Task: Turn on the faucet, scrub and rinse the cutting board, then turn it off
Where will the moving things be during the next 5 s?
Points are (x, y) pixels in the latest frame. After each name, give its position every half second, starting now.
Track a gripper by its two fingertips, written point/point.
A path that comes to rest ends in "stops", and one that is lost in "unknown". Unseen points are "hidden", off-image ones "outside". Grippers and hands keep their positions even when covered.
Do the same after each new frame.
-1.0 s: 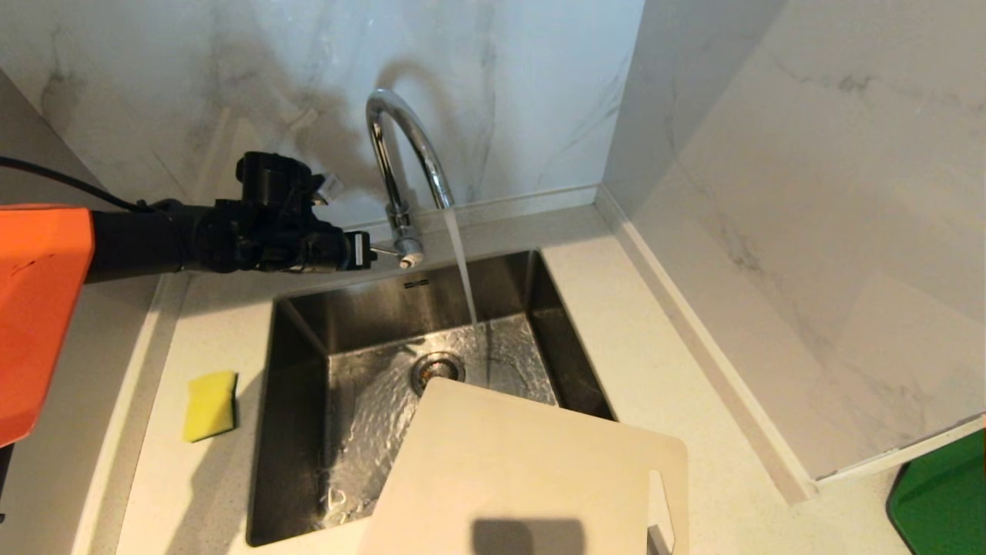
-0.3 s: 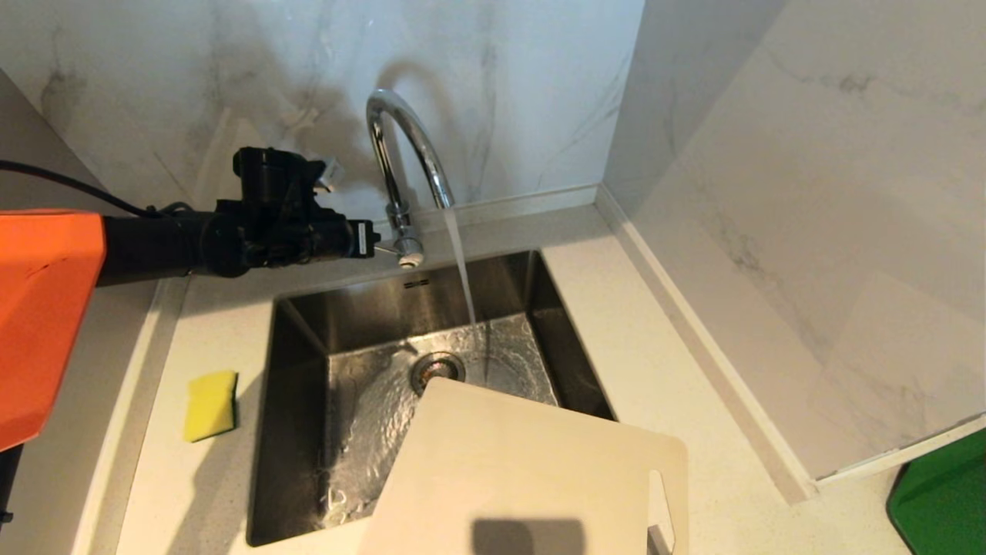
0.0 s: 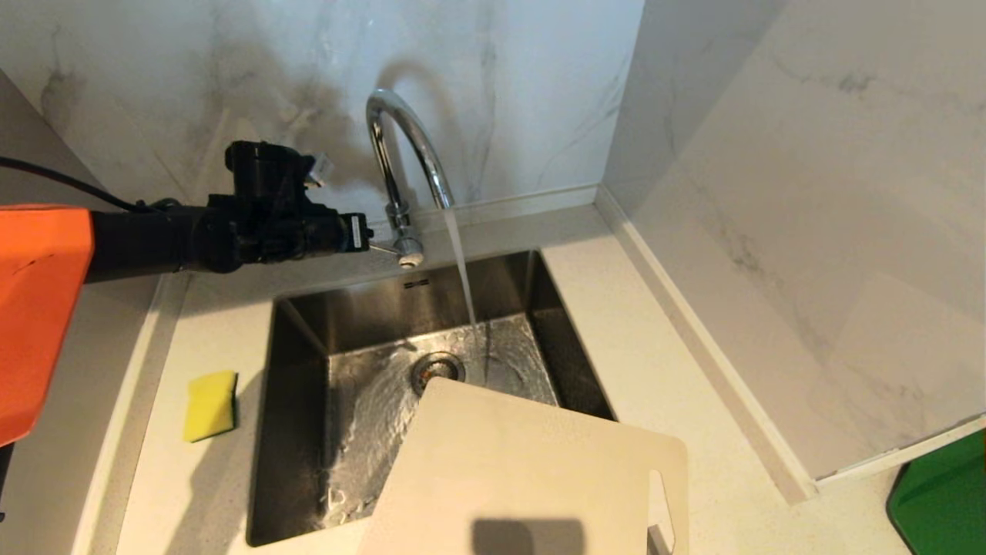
robot's left gripper: (369, 242)/(370, 242) (366, 250)/(367, 250) (366, 261)/(367, 260) (368, 258)/(369, 258) (370, 257)/(371, 257) (370, 244)/(371, 244) (368, 243)/(369, 243) (342, 250)/(343, 250) (287, 265)/(288, 265) (213, 293)/(214, 293) (139, 321)/(141, 321)

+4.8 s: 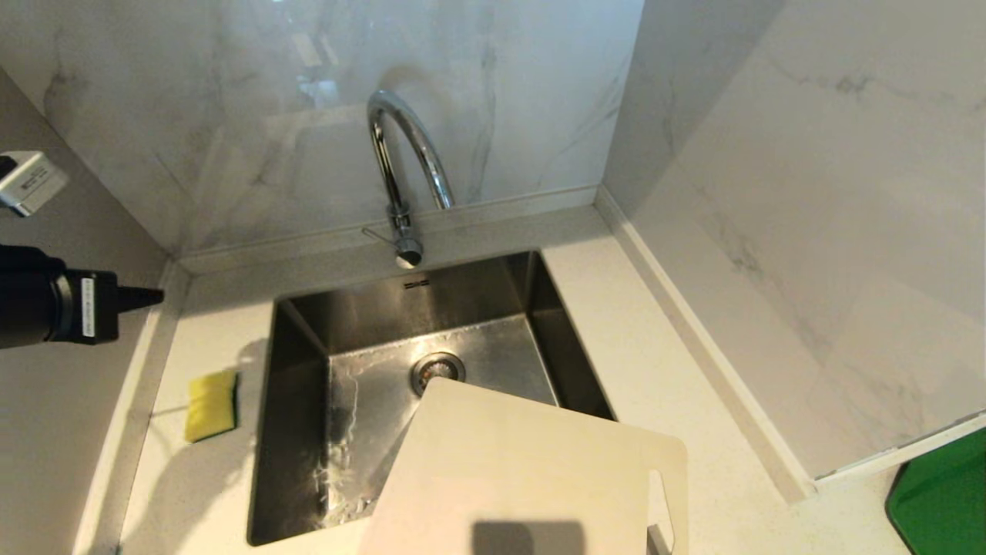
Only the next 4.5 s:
robot's left gripper: (169, 303)/(170, 303) (95, 380)/(97, 380) (20, 534)/(22, 534) outside outside outside stops

